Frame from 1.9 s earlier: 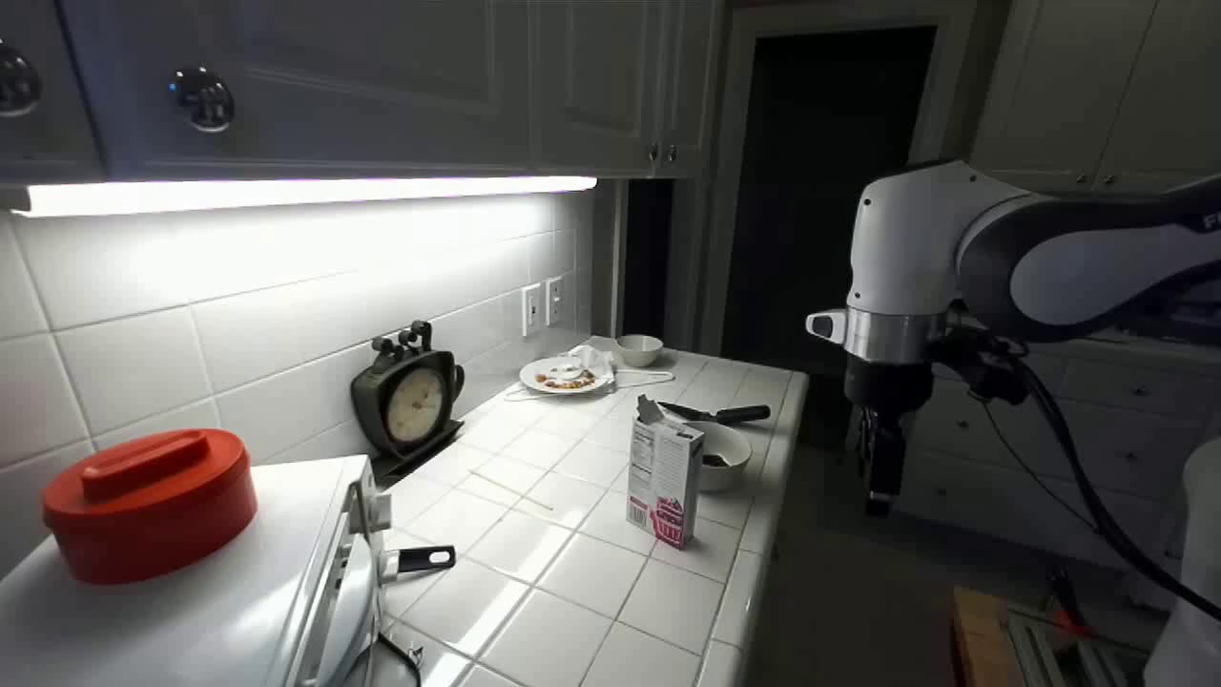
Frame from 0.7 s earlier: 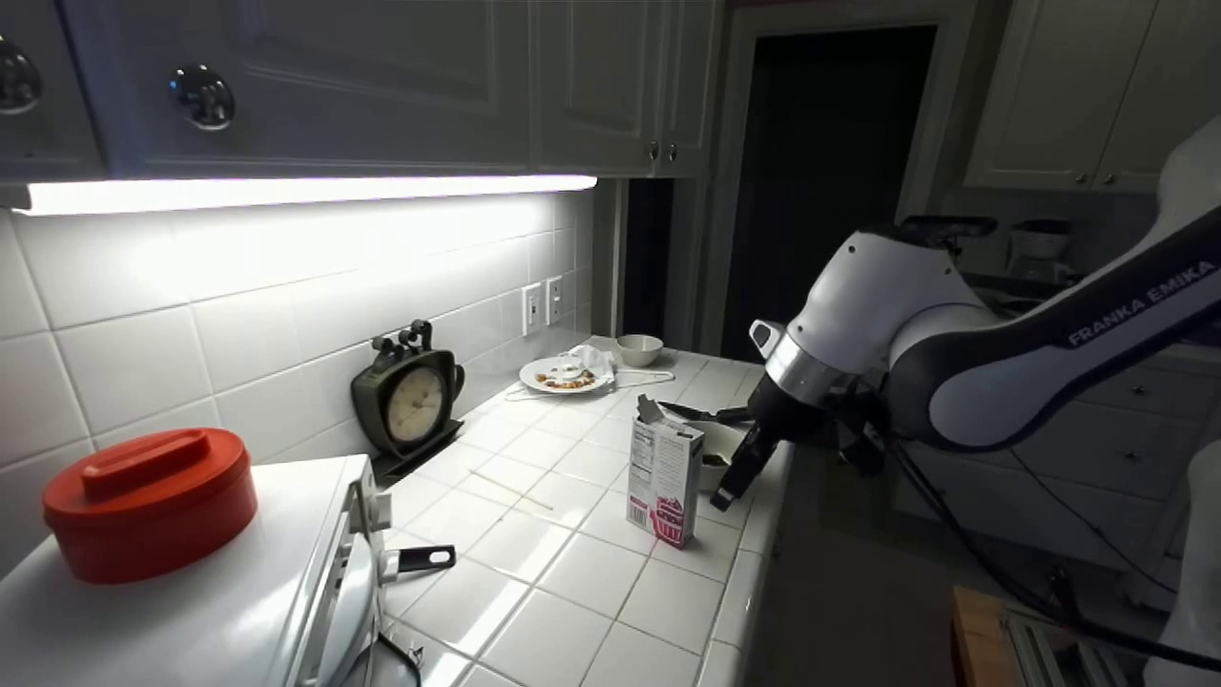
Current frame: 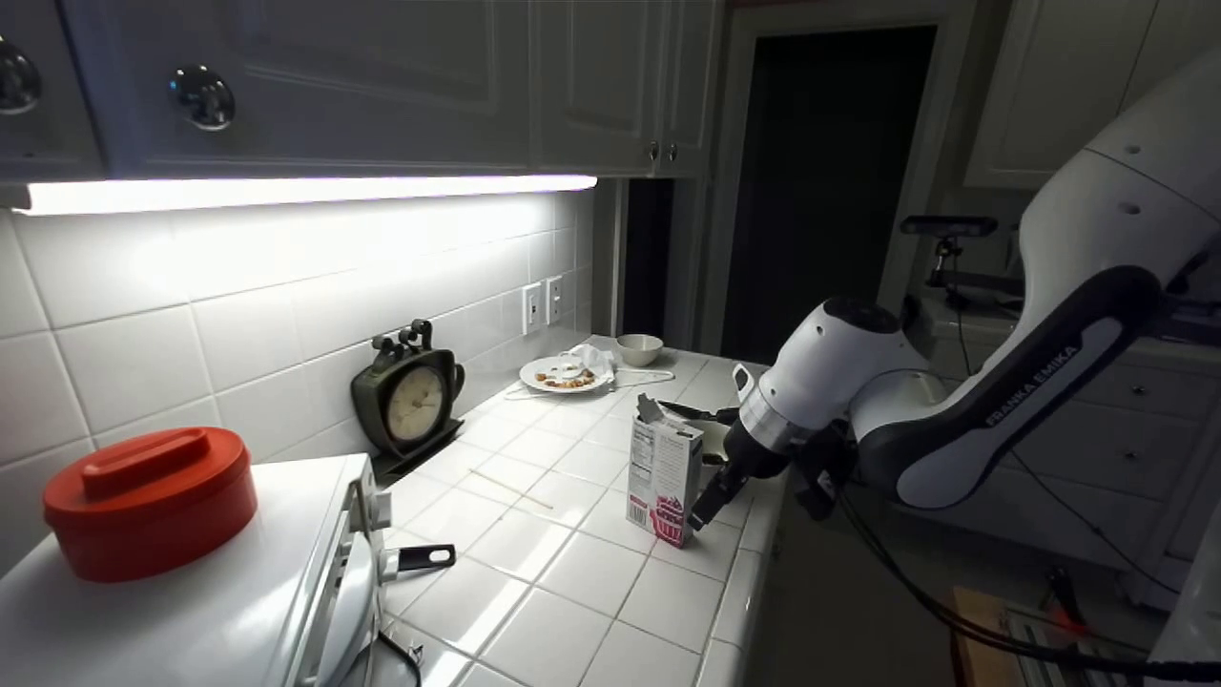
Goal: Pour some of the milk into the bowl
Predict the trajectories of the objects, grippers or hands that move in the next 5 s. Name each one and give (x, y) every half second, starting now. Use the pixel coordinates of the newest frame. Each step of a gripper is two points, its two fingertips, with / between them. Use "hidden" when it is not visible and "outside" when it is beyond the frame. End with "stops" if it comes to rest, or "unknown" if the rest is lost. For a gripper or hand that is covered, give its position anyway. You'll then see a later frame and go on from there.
white and pink milk carton: (664, 479) (664, 479) (664, 479) (663, 479) (659, 479) (654, 477) (656, 478) (667, 487) (689, 488) (707, 458) (713, 440)
gripper: (720, 492)/(693, 525) (709, 492)/(680, 525) (697, 489)/(672, 514) (689, 505)/(668, 526) (682, 508)/(661, 529) (673, 512)/(659, 526) (676, 514)/(660, 528) (689, 525)/(669, 537) (711, 544)/(686, 552) (726, 503)/(697, 504) (731, 473)/(701, 470)

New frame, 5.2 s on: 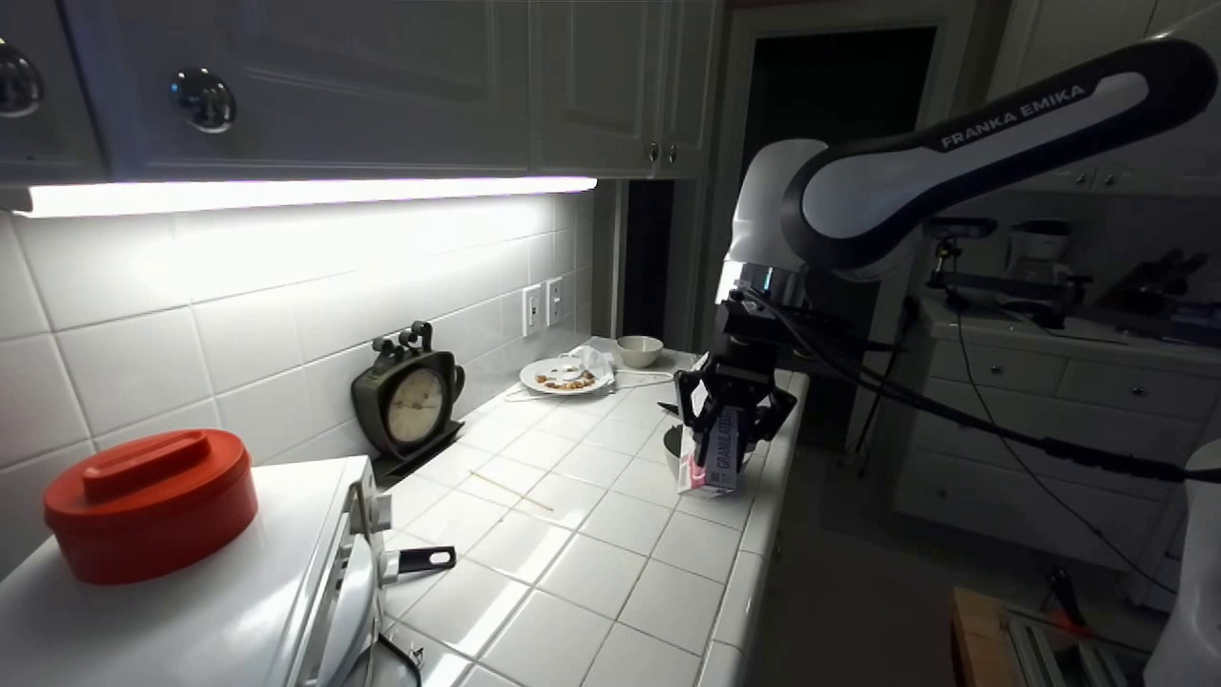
white and pink milk carton: (715, 433) (715, 436) (717, 439) (721, 437) (714, 423) (702, 416) (697, 412) (698, 408) stops
gripper: (732, 468)/(701, 462) (724, 460)/(693, 451) (725, 464)/(694, 456) (737, 467)/(706, 460) (731, 433)/(700, 426) (713, 429)/(683, 424) (715, 428)/(685, 424) (717, 416)/(688, 413) (716, 411)/(686, 408) (717, 404)/(687, 401) (723, 398)/(693, 396)

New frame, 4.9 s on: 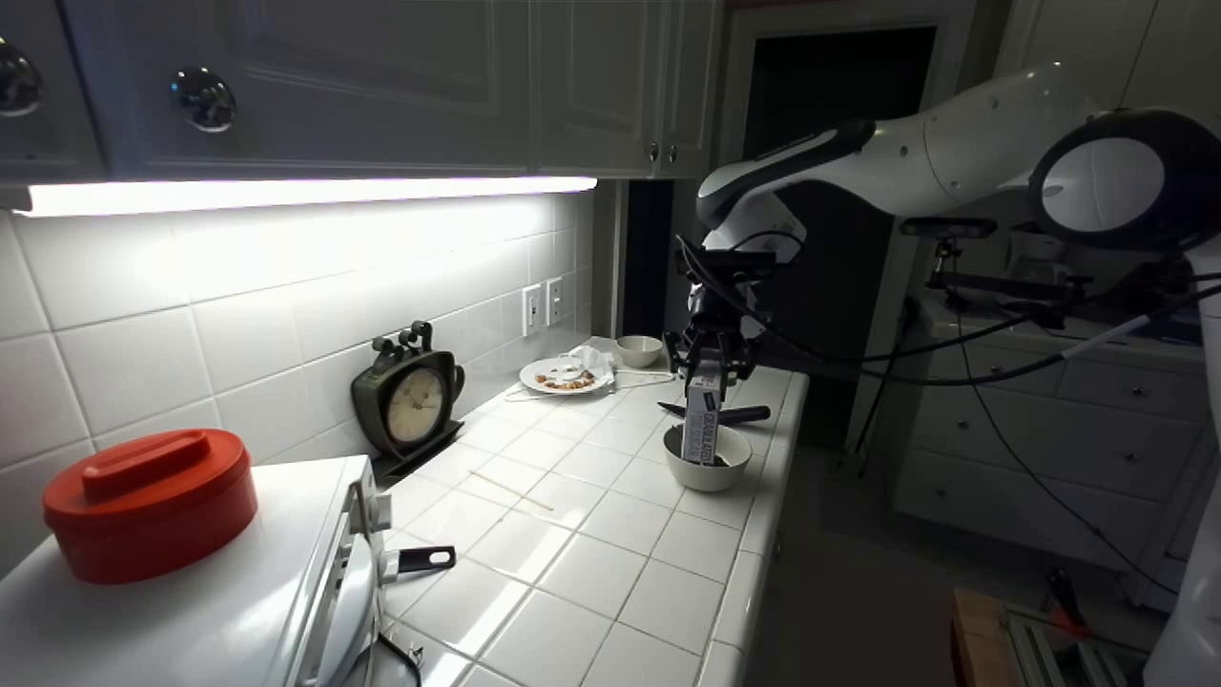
white and pink milk carton: (704, 401) (694, 406) (685, 410) (677, 416) (682, 424) (696, 427) (703, 428) (686, 434) (651, 436) (611, 441) (596, 450)
gripper: (723, 400)/(693, 398) (724, 394)/(694, 391) (700, 410)/(672, 406) (691, 428)/(664, 424) (695, 438)/(669, 435) (713, 441)/(686, 440) (724, 455)/(696, 456) (709, 476)/(686, 481) (675, 477)/(656, 485) (637, 474)/(623, 485) (607, 487)/(595, 500)

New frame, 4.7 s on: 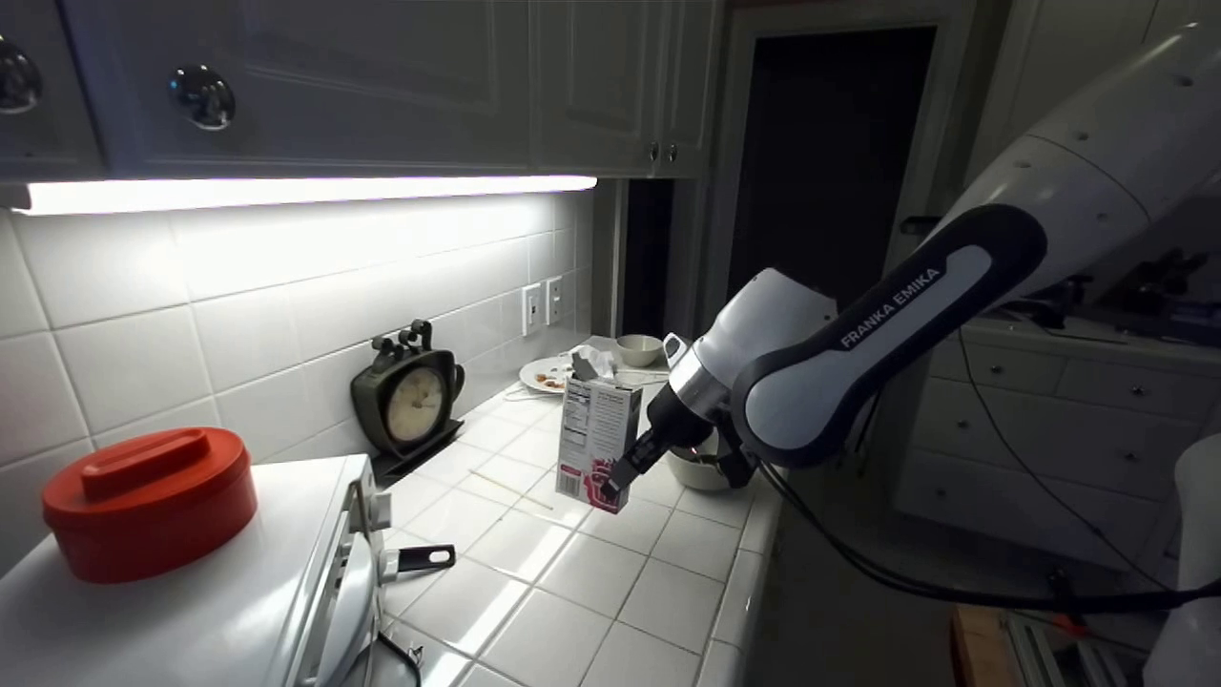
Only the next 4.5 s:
white and pink milk carton: (597, 443) (595, 453) (592, 464) (584, 472) (576, 476) stops
gripper: (619, 482)/(606, 494) (608, 488)/(596, 501) (617, 503)/(605, 517) (606, 509)/(594, 523) (597, 515)/(585, 530) (598, 506)/(579, 532) (646, 476)/(623, 512) (668, 485)/(647, 525) (672, 491)/(652, 534) (676, 476)/(654, 517)

